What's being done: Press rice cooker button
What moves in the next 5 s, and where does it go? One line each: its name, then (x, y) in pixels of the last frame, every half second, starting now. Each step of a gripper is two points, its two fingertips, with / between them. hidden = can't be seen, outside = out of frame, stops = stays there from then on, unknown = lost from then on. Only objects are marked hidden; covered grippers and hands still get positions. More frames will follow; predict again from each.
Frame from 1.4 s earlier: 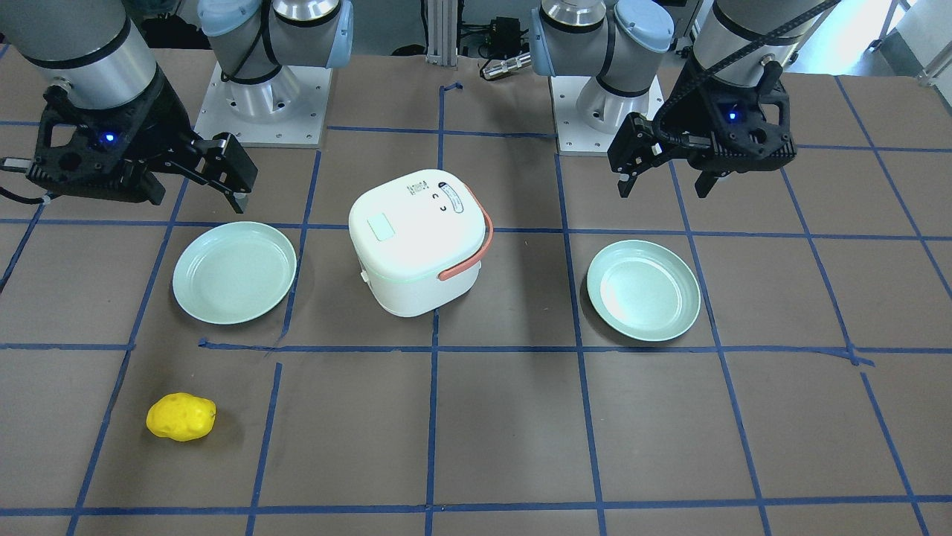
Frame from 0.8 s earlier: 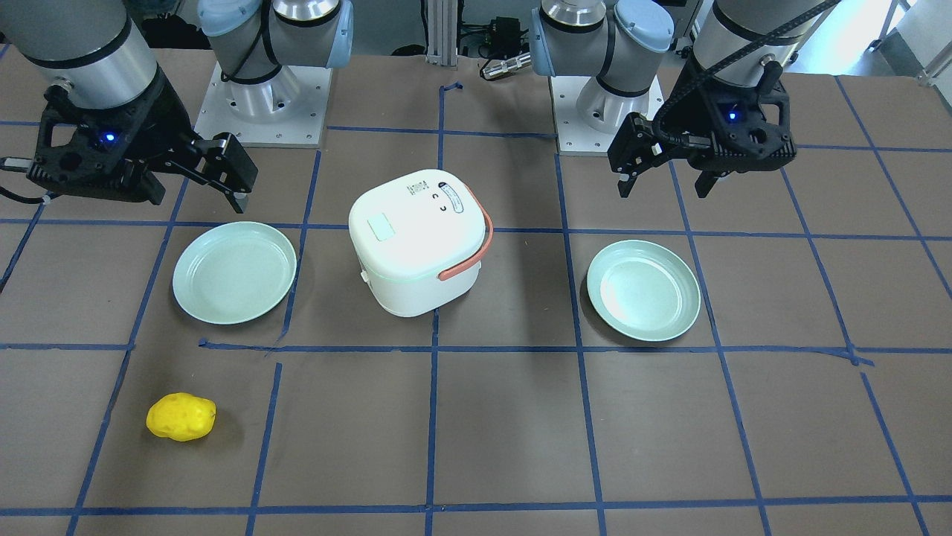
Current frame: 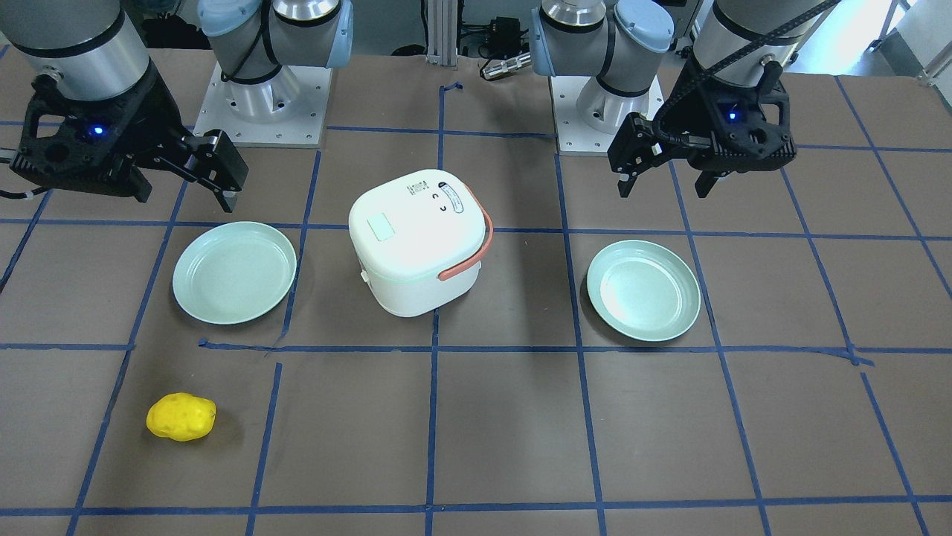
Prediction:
robot's right gripper: (227, 206)/(149, 195) (230, 208)/(153, 197) (242, 213)/(169, 203) (264, 209)/(251, 208) (317, 203)/(317, 203) (366, 218)/(366, 218) (374, 223)/(374, 223) stops

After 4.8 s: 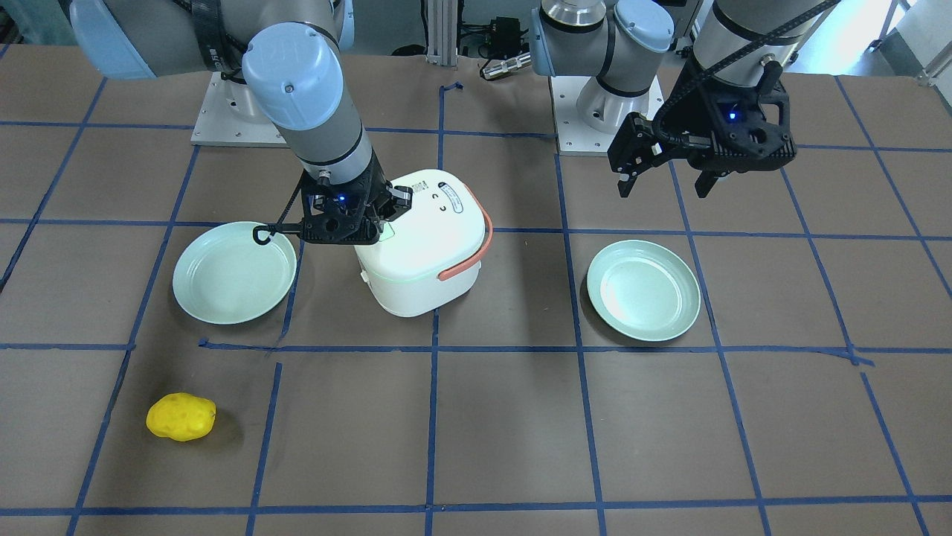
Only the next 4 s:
robot's right gripper: (376, 228)/(376, 228) (376, 228)/(376, 228) (377, 227)/(377, 227) (382, 218)/(369, 217) (358, 205)/(297, 199) (237, 226)/(159, 212) (206, 219)/(129, 203) (227, 208)/(150, 194) (229, 208)/(151, 194)

